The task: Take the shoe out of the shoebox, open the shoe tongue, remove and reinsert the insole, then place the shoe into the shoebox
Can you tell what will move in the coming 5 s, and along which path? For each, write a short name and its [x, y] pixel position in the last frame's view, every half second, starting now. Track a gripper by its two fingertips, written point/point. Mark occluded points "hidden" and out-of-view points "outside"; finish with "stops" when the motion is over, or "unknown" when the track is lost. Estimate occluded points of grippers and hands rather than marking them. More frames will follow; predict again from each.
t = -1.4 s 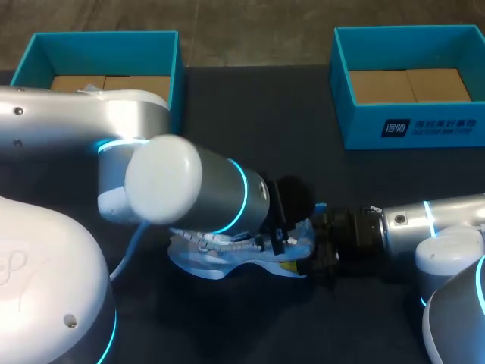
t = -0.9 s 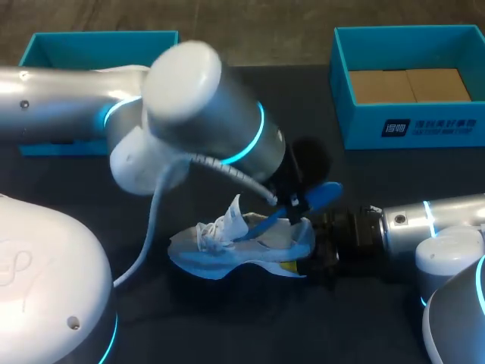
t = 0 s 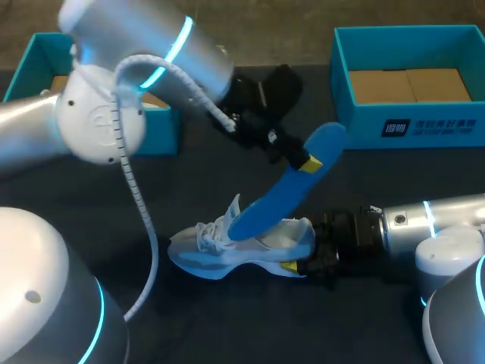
blue and black insole: [288, 186] [281, 173] [273, 160] [266, 147] [262, 133] [249, 120] [244, 114] [239, 108] stops
robot's left gripper: [316, 165]/[317, 167] [306, 163]/[306, 165] [301, 120]/[302, 121] [283, 114]/[284, 115] [274, 89]/[274, 90] [259, 76]/[259, 77] [256, 68]/[256, 68] [251, 64]/[251, 65] stops
robot's right gripper: [280, 264]/[280, 234] [280, 264]/[280, 234] [280, 264]/[280, 234] [280, 264]/[280, 234] [280, 264]/[280, 234] [280, 264]/[280, 234] [280, 264]/[280, 234] [280, 264]/[280, 234] [283, 267]/[282, 231] [299, 263]/[299, 227] [313, 261]/[311, 223]

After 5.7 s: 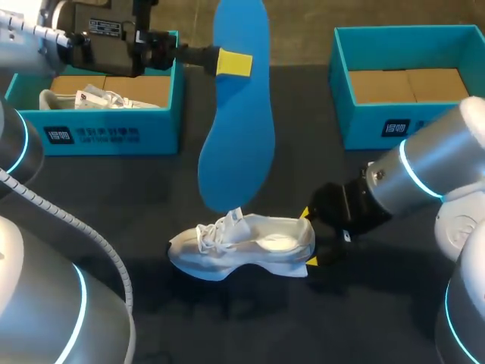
white sneaker: [243, 247] [243, 247] [243, 247] [243, 247] [243, 247] [243, 247] [243, 247] [243, 247] [243, 247] [249, 246] [255, 244]
robot's right gripper: [310, 262]/[304, 224] [305, 257]/[299, 220] [306, 253]/[302, 215] [306, 253]/[303, 216] [301, 247]/[296, 210] [289, 235]/[283, 199] [277, 237]/[271, 202] [275, 243]/[269, 210] [273, 233]/[270, 216] [274, 224]/[274, 223] [280, 222]/[280, 220]

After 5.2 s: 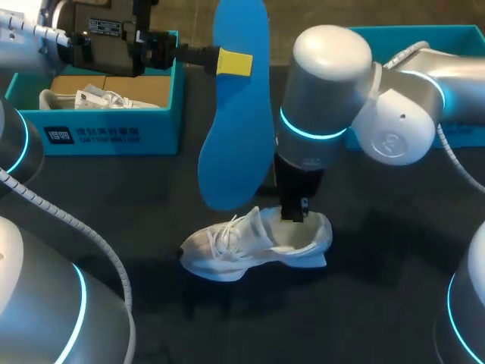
white sneaker: [257, 243] [259, 238] [270, 224] [276, 216] [286, 213] [295, 211] [287, 216] [283, 220] [280, 225] stops
robot's right gripper: [286, 220]/[285, 219] [287, 219]/[287, 217] [304, 209]/[304, 208] [309, 213]/[310, 212] [316, 219]/[318, 218] [320, 226]/[322, 226] [310, 230]/[311, 230] [304, 234]/[306, 234] [298, 237]/[306, 238] [282, 233]/[316, 237] [291, 209]/[320, 219]

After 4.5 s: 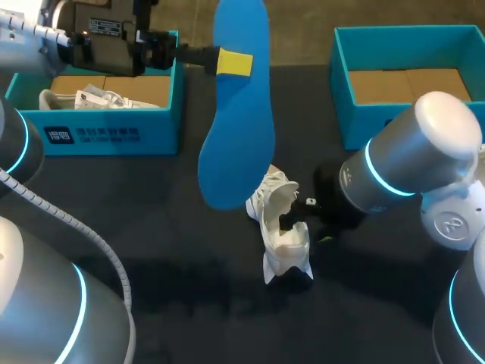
blue and black insole: [238, 107] [238, 107] [238, 107] [238, 107] [238, 107] [235, 104] [221, 86] [207, 69] [222, 85] [236, 103] [237, 121]
robot's left gripper: [251, 64]/[251, 65] [251, 64]/[251, 65] [251, 64]/[251, 65] [251, 64]/[251, 65] [251, 64]/[251, 65] [251, 64]/[251, 65] [215, 42]/[215, 44] [213, 53]/[213, 56] [229, 78]/[229, 82] [242, 101]/[241, 104] [245, 130]/[244, 133]
robot's right gripper: [282, 233]/[316, 237] [291, 209]/[320, 219] [310, 200]/[332, 214] [312, 174]/[326, 197] [312, 152]/[321, 181] [310, 148]/[318, 178] stops

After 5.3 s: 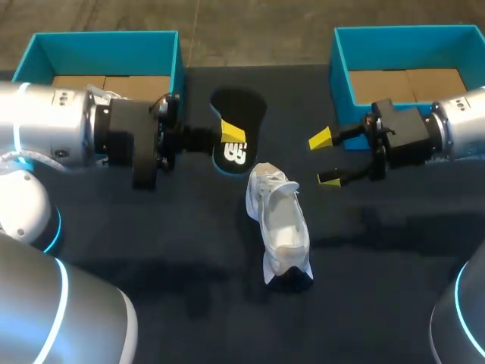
blue and black insole: [237, 130] [236, 136] [235, 141] [235, 146] [234, 150] [235, 154] [237, 156] [246, 156] [248, 156] [249, 154] [251, 151]
robot's left gripper: [244, 139]/[243, 141] [243, 143]/[243, 145] [240, 166]/[239, 166] [239, 172]/[238, 173] [239, 172]/[239, 172] [241, 170]/[241, 171] [243, 173]/[243, 174] [253, 174]/[253, 175] stops
robot's right gripper: [310, 148]/[318, 178] [310, 148]/[318, 178] [310, 148]/[318, 178] [310, 148]/[318, 178] [299, 138]/[305, 166] [271, 131]/[279, 157] [260, 134]/[267, 158] [255, 144]/[260, 160] [249, 149]/[252, 160] [246, 150]/[248, 157] [246, 153]/[247, 154]

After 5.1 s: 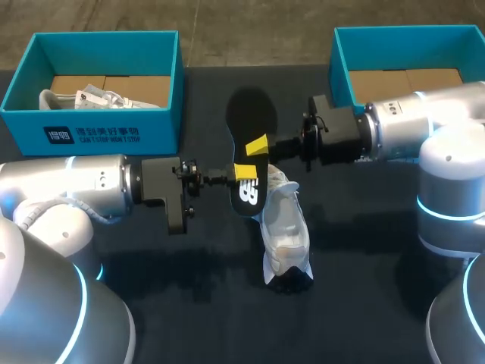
blue and black insole: [251, 151] [250, 154] [253, 165] stops
robot's left gripper: [255, 173]/[255, 173] [251, 170]/[248, 181] [228, 154]/[218, 179] [208, 142]/[191, 165] [200, 142]/[176, 165] [214, 115]/[182, 139] [229, 94]/[189, 114] [254, 92]/[210, 104] [272, 97]/[225, 103] [268, 92]/[222, 104] [241, 96]/[202, 116]
robot's right gripper: [246, 153]/[247, 154] [247, 157]/[247, 158] [249, 170]/[250, 171] stops

